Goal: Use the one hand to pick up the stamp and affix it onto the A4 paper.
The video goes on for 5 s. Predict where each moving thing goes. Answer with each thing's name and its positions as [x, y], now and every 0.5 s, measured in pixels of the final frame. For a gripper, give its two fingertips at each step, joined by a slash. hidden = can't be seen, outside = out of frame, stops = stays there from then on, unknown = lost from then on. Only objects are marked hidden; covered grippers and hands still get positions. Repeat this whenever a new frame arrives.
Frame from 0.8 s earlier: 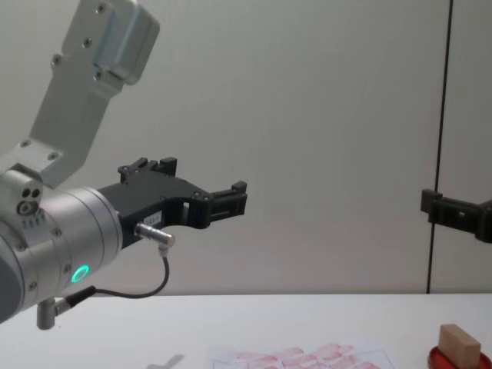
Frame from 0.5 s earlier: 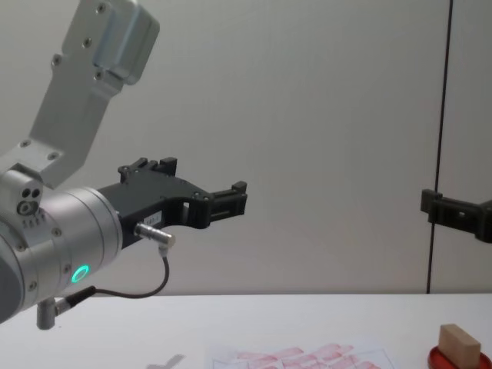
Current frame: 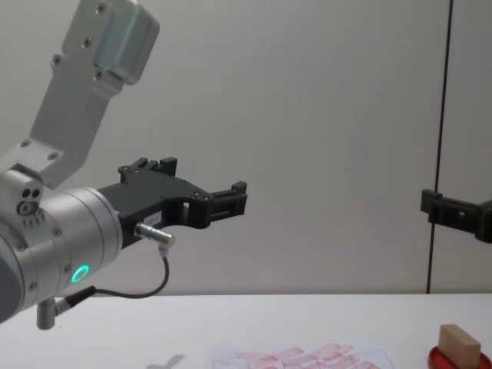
wooden block stamp: [460, 347] [460, 347] [460, 347] [460, 347] [460, 347] [460, 347] [460, 348] [461, 350] [462, 352] [460, 355] [455, 323]
robot's right gripper: [427, 191]/outside [427, 191]/outside [431, 195]/outside [442, 236]/outside [444, 285]/outside [435, 315]/outside [437, 334]/[484, 326] [451, 335]/[468, 332] [454, 346]/[469, 344] [451, 357]/[466, 355] [448, 322]/[463, 319]

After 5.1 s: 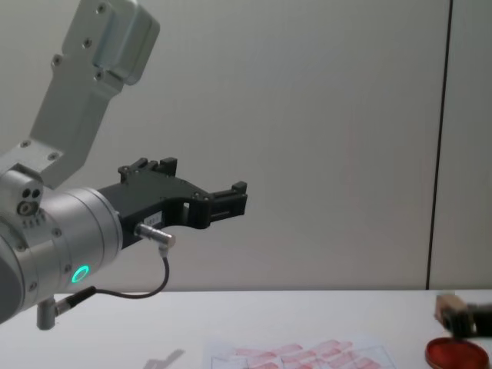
wooden block stamp: [454, 314] [421, 267] [375, 304] [349, 353] [347, 359] [345, 365] [345, 362] [355, 315] [386, 263] [422, 280] [439, 309]
robot's right gripper: [446, 303]/[461, 301] [414, 259]/[429, 255] [367, 298]/[381, 294] [344, 355]/[358, 349] outside outside outside [344, 312]/[358, 308] [379, 253]/[393, 250] [426, 287]/[440, 285] [446, 322]/[460, 319]

